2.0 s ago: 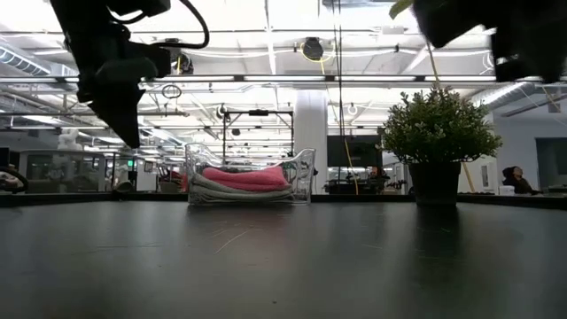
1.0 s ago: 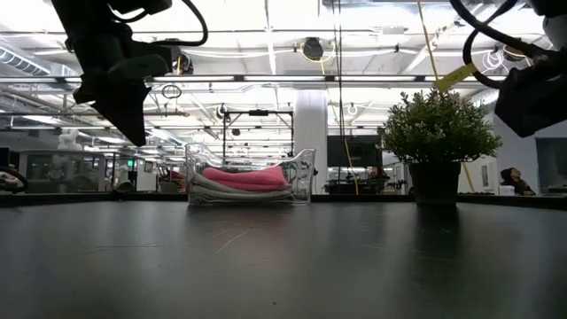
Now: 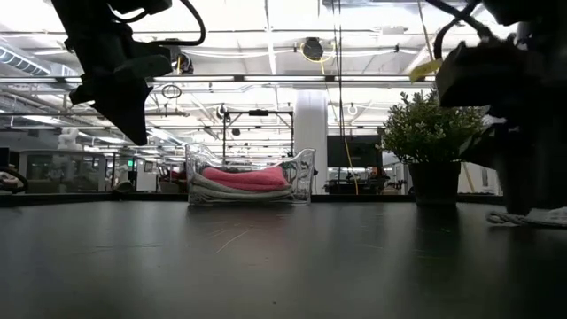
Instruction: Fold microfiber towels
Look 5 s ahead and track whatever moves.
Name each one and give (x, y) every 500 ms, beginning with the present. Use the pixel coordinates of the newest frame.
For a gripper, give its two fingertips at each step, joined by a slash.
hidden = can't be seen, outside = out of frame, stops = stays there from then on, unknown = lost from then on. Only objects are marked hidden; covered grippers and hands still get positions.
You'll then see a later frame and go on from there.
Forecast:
white waffle-weave towel: (537, 218) (540, 217) (544, 216) (537, 220) (534, 219) (410, 169) (257, 106) (272, 118) (288, 129) (303, 140) (299, 141)
left gripper: (143, 146)/(147, 143) (142, 146)/(147, 143) (142, 146)/(146, 143) (142, 146)/(146, 143) (142, 146)/(146, 143) (154, 132)/(160, 127) (168, 113)/(177, 108) (183, 132)/(193, 126) (198, 150)/(209, 144) (213, 168)/(225, 161) (194, 138)/(218, 144)
right gripper: (516, 215)/(523, 213) (516, 210)/(523, 207) (517, 206)/(523, 201) (526, 216)/(550, 214) (503, 225)/(514, 223) outside outside outside outside outside outside

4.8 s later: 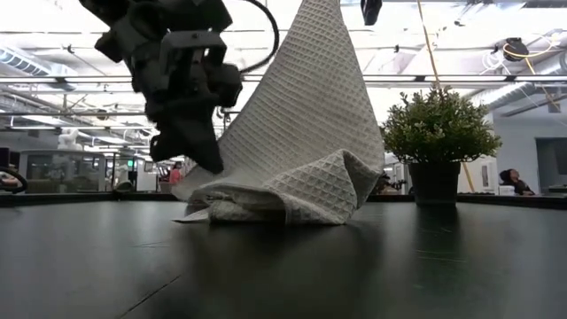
white waffle-weave towel: (299, 142) (298, 141) (298, 141) (296, 141) (294, 142) (253, 109) (227, 100) (256, 105) (255, 105) (245, 103) (248, 110)
left gripper: (202, 168)/(220, 173) (182, 91)/(215, 101) (214, 136)/(223, 120) (228, 127)/(235, 117) (242, 118)/(247, 114) outside outside outside outside outside outside
right gripper: outside outside outside outside outside outside outside outside outside (342, 0)/(345, 3) (415, 0)/(420, 3)

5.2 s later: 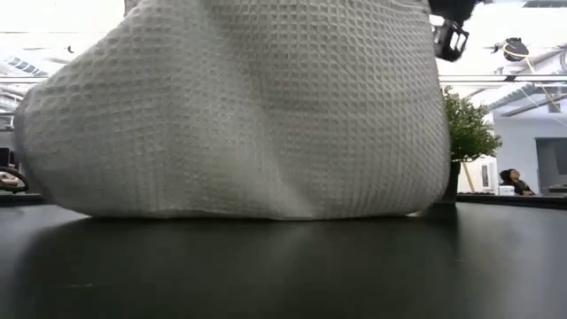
white waffle-weave towel: (250, 115) (235, 155) (241, 171) (245, 184) (257, 200) (239, 208) stops
left gripper: outside (129, 86)/(136, 84) (160, 119)/(165, 117) (184, 146)/(189, 144) (189, 154)/(193, 152) (189, 155)/(193, 153) (167, 149)/(172, 146) (156, 141)/(162, 138) (149, 142)/(157, 140) (125, 164)/(135, 161) (106, 184)/(117, 183)
right gripper: (415, 0)/(420, 3) (406, 56)/(412, 60) (382, 90)/(387, 95) (361, 128)/(366, 133) (355, 134)/(359, 139) (368, 146)/(374, 154) (345, 109)/(348, 120) outside (440, 86)/(447, 85) (402, 126)/(415, 131) (367, 168)/(386, 181)

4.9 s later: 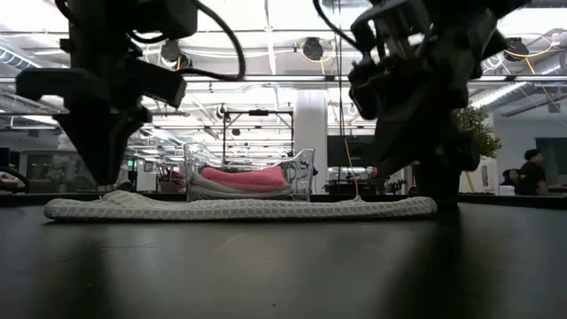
left gripper: (102, 185)/(114, 183) (120, 179)/(128, 183) (132, 175)/(136, 183) (137, 173)/(136, 181) (139, 172)/(136, 181) (138, 172)/(135, 181) (137, 172)/(134, 181) (135, 172)/(134, 181) (123, 180)/(126, 186) (85, 211)/(94, 205) (84, 210)/(95, 204)
right gripper: (363, 166)/(383, 177) (380, 178)/(401, 198) (392, 159)/(425, 175) outside (402, 98)/(421, 121) (414, 156)/(434, 175) (411, 197)/(437, 211) (398, 198)/(428, 209) (393, 199)/(419, 207) (403, 206)/(413, 207) (404, 206)/(415, 207)

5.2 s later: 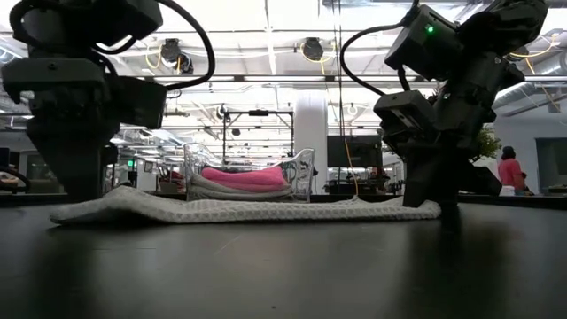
white waffle-weave towel: (241, 209) (256, 206) (269, 206) (267, 206) (265, 206) (263, 205) (260, 200) (258, 195) (244, 192) (223, 189) (205, 191)
left gripper: (83, 209)/(95, 204) (88, 214)/(96, 210) (101, 214)/(109, 211) (101, 214)/(109, 211) (102, 214)/(110, 211) (102, 213)/(110, 211) (103, 213)/(111, 210) (104, 213)/(112, 210) (109, 213)/(117, 210) (116, 213)/(124, 210) (113, 213)/(122, 211)
right gripper: (405, 206)/(415, 207) (419, 184)/(431, 184) (434, 186)/(442, 184) (431, 186)/(439, 184) (427, 184)/(435, 182) (411, 172)/(420, 170) (377, 146)/(385, 143) (342, 120)/(351, 116) (290, 110)/(298, 108) (226, 112)/(233, 113) (175, 122)/(182, 126)

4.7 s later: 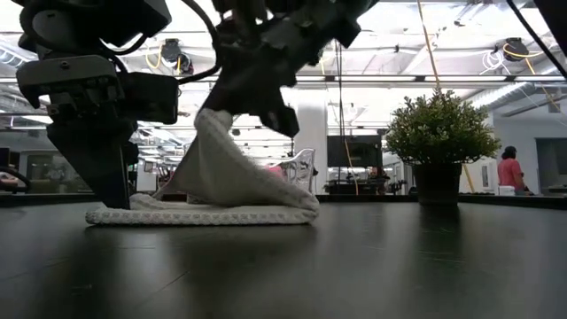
white waffle-weave towel: (214, 188) (199, 192) (191, 193) (175, 207) (175, 207) (175, 207) (174, 207) (174, 207) (173, 207) (173, 206) (179, 198)
left gripper: (119, 213)/(127, 210) (110, 214)/(119, 211) (103, 209)/(112, 207) (78, 177)/(87, 173) (89, 119)/(100, 114) (80, 160)/(100, 155) (73, 189)/(98, 183) (69, 202)/(95, 192) (65, 215)/(93, 200) (64, 215)/(88, 202) (65, 203)/(79, 195)
right gripper: (200, 113)/(207, 115) (159, 128)/(166, 133) (148, 98)/(170, 125) (165, 59)/(175, 99) (245, 43)/(247, 76) (255, 102)/(272, 114) (260, 147)/(286, 149) (259, 168)/(282, 179) (257, 189)/(278, 209) (261, 191)/(274, 210) (263, 171)/(268, 182)

